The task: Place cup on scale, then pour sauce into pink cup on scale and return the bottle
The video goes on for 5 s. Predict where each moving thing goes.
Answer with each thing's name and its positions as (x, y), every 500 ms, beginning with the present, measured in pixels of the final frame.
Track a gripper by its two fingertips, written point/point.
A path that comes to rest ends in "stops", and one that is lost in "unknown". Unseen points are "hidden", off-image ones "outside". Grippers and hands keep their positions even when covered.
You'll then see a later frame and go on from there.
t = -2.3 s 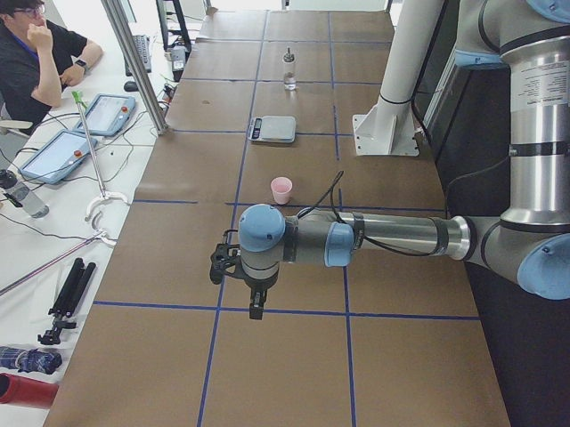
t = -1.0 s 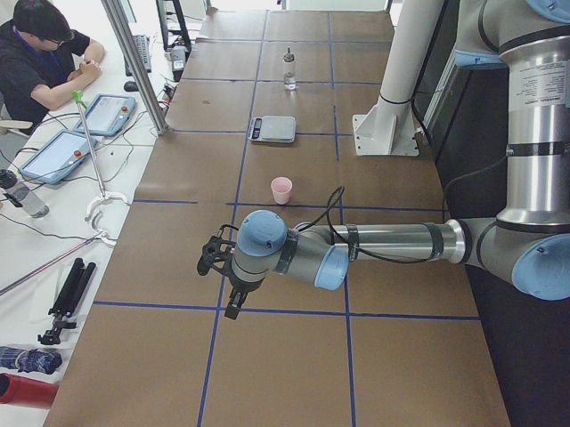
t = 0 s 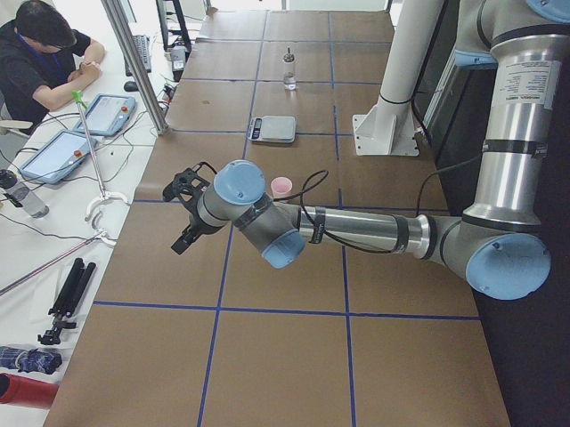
pink cup: (281, 190) (281, 190) (281, 190) (281, 190) (281, 190) (281, 190) (280, 183) (278, 172) (277, 152) (275, 131) (274, 113)
left gripper: (175, 253)/(179, 248) (211, 233)/(214, 228) (246, 212)/(249, 207) (267, 202)/(269, 196) (274, 199)/(277, 194) (281, 197)/(284, 191) (280, 189)/(282, 184) (278, 177)/(279, 173) (276, 156)/(278, 152) (275, 135)/(277, 130) (273, 116)/(275, 111)

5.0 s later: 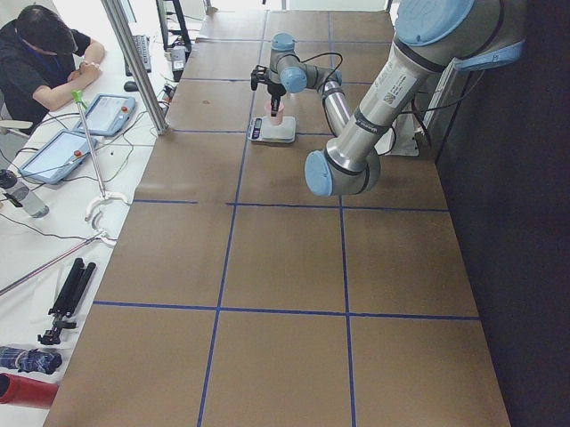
left gripper: (273, 116)/(275, 111) (272, 117)/(274, 112) (271, 119)/(273, 113) (263, 124)/(264, 119) (247, 134)/(247, 128) (232, 145)/(231, 138) (231, 195)/(230, 187) (229, 244)/(230, 237) (228, 278)/(230, 271) stops
right gripper: outside outside outside outside outside (267, 10)/(266, 7) (281, 23)/(279, 18) (295, 35)/(293, 30) (306, 47)/(302, 42) (308, 60)/(303, 53) (310, 71)/(304, 63)

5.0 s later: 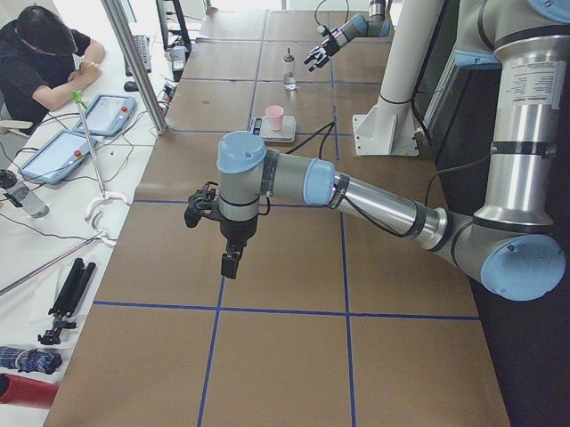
right gripper: (310, 71)/(304, 63) (310, 72)/(303, 64) (310, 73)/(303, 64) (307, 73)/(300, 64) (304, 73)/(297, 63) (300, 72)/(293, 62) (296, 73)/(290, 61) (291, 75)/(286, 64) (288, 77)/(283, 67) (285, 77)/(281, 67) (283, 76)/(279, 67)

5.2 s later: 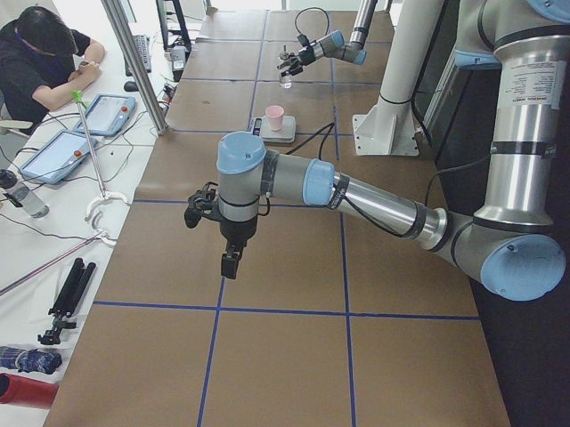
clear glass sauce bottle: (285, 69) (279, 68) (273, 66) (267, 65) (266, 65) (268, 66) (269, 62) (269, 57) (270, 58) (272, 61) (275, 66)
right gripper: (281, 76)/(278, 68) (276, 75)/(272, 65) (270, 74)/(267, 62) (264, 74)/(261, 60) (262, 75)/(260, 59) (264, 77)/(263, 61) (265, 74)/(265, 56) (265, 69)/(266, 48) (266, 70)/(267, 51) (268, 71)/(268, 55) (270, 75)/(269, 59)

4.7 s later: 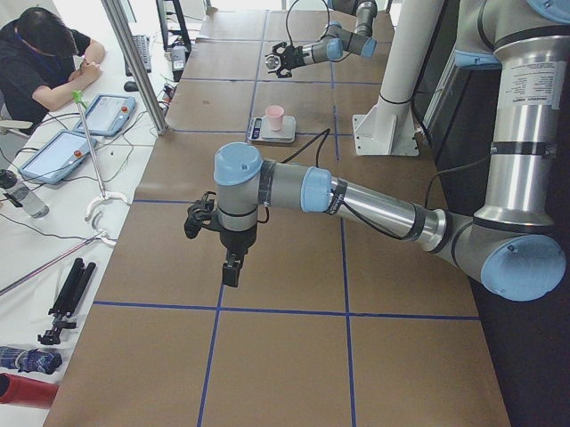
clear glass sauce bottle: (273, 62) (277, 68) (275, 74) (273, 80) (270, 83) (268, 82) (267, 79) stops
left gripper: (230, 286)/(232, 279) (230, 288)/(232, 281) (230, 291)/(232, 284) (231, 293)/(232, 286) stops
right gripper: (268, 72)/(268, 56) (271, 76)/(270, 60) (270, 82)/(267, 66) (269, 87)/(265, 72) (267, 85)/(262, 75) (267, 83)/(261, 74) (266, 79)/(260, 70) stops

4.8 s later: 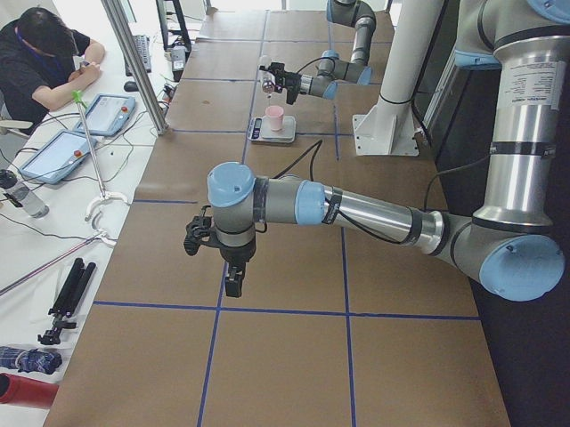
clear glass sauce bottle: (266, 76) (266, 75) (266, 75) (270, 78) (275, 82) (279, 84) (282, 85) (282, 79) (282, 72) (281, 67) (281, 65)
right gripper: (265, 77)/(259, 68) (265, 76)/(260, 67) (265, 76)/(260, 67) (267, 82)/(263, 70) (269, 90)/(267, 73) (272, 92)/(270, 77) (276, 94)/(274, 80) (276, 86)/(275, 75) (275, 78)/(276, 69) (275, 73)/(276, 65) (275, 70)/(276, 62)

